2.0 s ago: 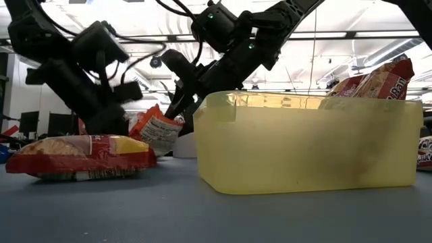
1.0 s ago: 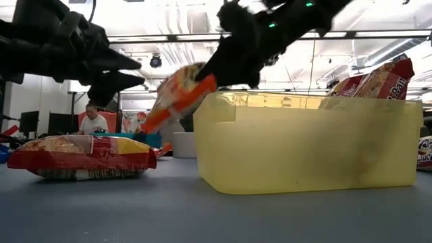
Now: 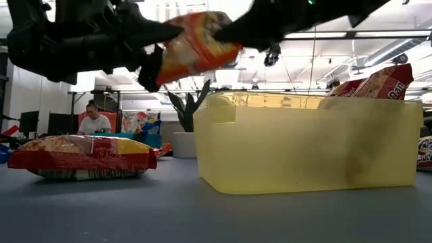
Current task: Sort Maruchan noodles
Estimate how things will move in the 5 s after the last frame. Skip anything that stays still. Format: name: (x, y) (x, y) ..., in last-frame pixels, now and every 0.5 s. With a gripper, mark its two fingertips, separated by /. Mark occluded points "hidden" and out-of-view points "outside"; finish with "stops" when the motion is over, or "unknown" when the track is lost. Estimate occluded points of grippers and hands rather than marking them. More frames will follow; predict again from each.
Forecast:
orange Maruchan noodle packet: (197, 46) (201, 50) (204, 54) (214, 49) (226, 43) (233, 41) (235, 49) (238, 69) (246, 93) hidden hidden
robot's left gripper: (189, 51)/(182, 33) (188, 50)/(186, 45) (190, 53)/(188, 48) (198, 57)/(197, 53) (210, 42)/(210, 38) (213, 35)/(213, 30) (206, 36)/(203, 23) (170, 23)/(167, 10) (170, 28)/(167, 17) stops
robot's right gripper: (216, 37)/(217, 41) (218, 37)/(219, 42) (229, 30)/(230, 38) (241, 10)/(242, 28) (226, 6)/(229, 27) (221, 17)/(222, 27) (221, 22)/(222, 29) (228, 53)/(230, 56) (243, 79)/(246, 80) (244, 98)/(246, 99) (242, 116)/(245, 116)

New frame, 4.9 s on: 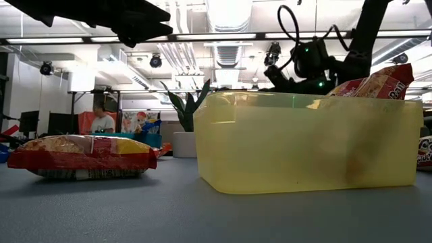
robot's left gripper: (171, 31)/(168, 20) (171, 31)/(168, 20) (171, 34)/(168, 22) (154, 97)/(160, 92) (157, 106)/(163, 105) (161, 100)/(166, 99) (161, 100)/(165, 99) (162, 99)/(165, 99) (184, 75)/(189, 73) (187, 69)/(191, 66) (187, 68)/(191, 65)
robot's right gripper: (242, 112)/(245, 111) (242, 118)/(247, 117) (245, 100)/(252, 102) (269, 40)/(271, 53) (305, 89)/(315, 103) (339, 134)/(335, 128) (343, 152)/(338, 141) (340, 150)/(340, 149) (303, 117)/(303, 117) (320, 120)/(320, 120) (315, 152)/(315, 152)

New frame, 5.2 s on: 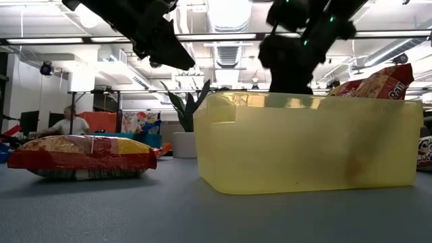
blue Maruchan noodle packet: hidden hidden hidden hidden hidden hidden hidden hidden hidden (265, 84) (245, 73)
robot's left gripper: (187, 67)/(191, 64) (221, 77)/(227, 74) (247, 113)/(248, 112) (254, 135)/(254, 135) (255, 151)/(255, 151) (249, 162)/(249, 162) (249, 162)/(249, 162) (250, 162)/(250, 162) (249, 151)/(249, 151) (218, 87)/(218, 87) (193, 38)/(193, 34)
robot's right gripper: (265, 112)/(265, 112) (304, 126)/(304, 126) (306, 135)/(307, 136) (310, 139)/(320, 146) (297, 137)/(310, 150) (291, 133)/(304, 148) (283, 135)/(297, 153) (262, 136)/(273, 155) (267, 133)/(271, 142) (263, 91)/(265, 101) (240, 60)/(241, 68)

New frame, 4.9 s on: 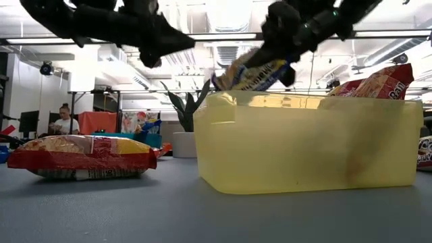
blue Maruchan noodle packet: (250, 74) (223, 65) (222, 65) (221, 66) (223, 62) (219, 59) (197, 58) (147, 72) (116, 100) (112, 115) (111, 120)
robot's left gripper: (193, 45)/(193, 43) (207, 48)/(207, 34) (214, 69)/(215, 59) (214, 65)/(215, 60) (214, 61)/(214, 56) (214, 60)/(214, 55) (197, 54)/(199, 49) (138, 62)/(143, 62) (109, 102)/(115, 104) (114, 106)/(119, 108) (110, 114)/(115, 116)
robot's right gripper: (246, 67)/(248, 75) (222, 59)/(221, 65) (218, 60)/(218, 66) (218, 60)/(218, 67) (221, 54)/(221, 61) (223, 44)/(223, 60) (255, 5)/(254, 27) (271, 27)/(269, 48) (278, 57)/(276, 74) (280, 61)/(277, 78) (280, 62)/(278, 78)

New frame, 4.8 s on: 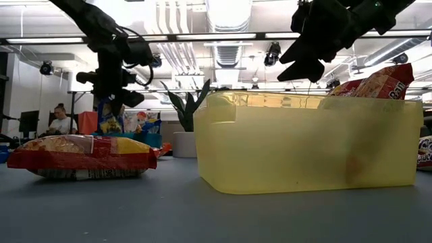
blue Maruchan noodle packet: (111, 119) (111, 122) (110, 124) (109, 126) stops
robot's left gripper: (110, 111)/(115, 114) (110, 117)/(115, 119) (109, 122)/(114, 125) (106, 122)/(114, 126) (105, 120)/(115, 126) (112, 104)/(122, 109) (148, 78)/(153, 78) (145, 90)/(143, 88) (145, 93)/(145, 94) (145, 93)/(146, 94) (147, 91)/(148, 92)
robot's right gripper: (280, 62)/(278, 78) (280, 62)/(278, 78) (280, 62)/(278, 78) (280, 62)/(278, 79) (280, 62)/(278, 79) (274, 75)/(278, 90) (277, 109)/(286, 123) (288, 107)/(301, 123) (387, 105)/(402, 111) outside outside

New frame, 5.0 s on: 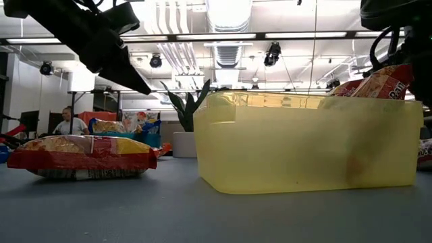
red Maruchan noodle packet: (365, 118) (365, 118) (365, 118) (365, 118) (365, 118) (364, 118) (361, 121) (354, 130) stops
dark red Maruchan noodle packet: (422, 154) (408, 150) hidden hidden hidden hidden hidden hidden hidden hidden hidden
robot's left gripper: (147, 91)/(148, 92) (149, 88)/(151, 89) (156, 78)/(160, 78) (162, 69)/(166, 68) (169, 74)/(173, 73) (172, 70)/(177, 68) (172, 70)/(177, 68) (175, 65)/(181, 61) (203, 69)/(209, 63) (239, 103)/(245, 99) (257, 130)/(259, 129)
robot's right gripper: outside (431, 141)/(431, 142) (330, 117)/(330, 117) (324, 112)/(324, 112) (316, 128)/(316, 128) (326, 120)/(326, 120) (292, 143)/(292, 143) (286, 117)/(286, 117) (314, 114)/(314, 114) (315, 128)/(315, 128) (308, 120)/(309, 120)

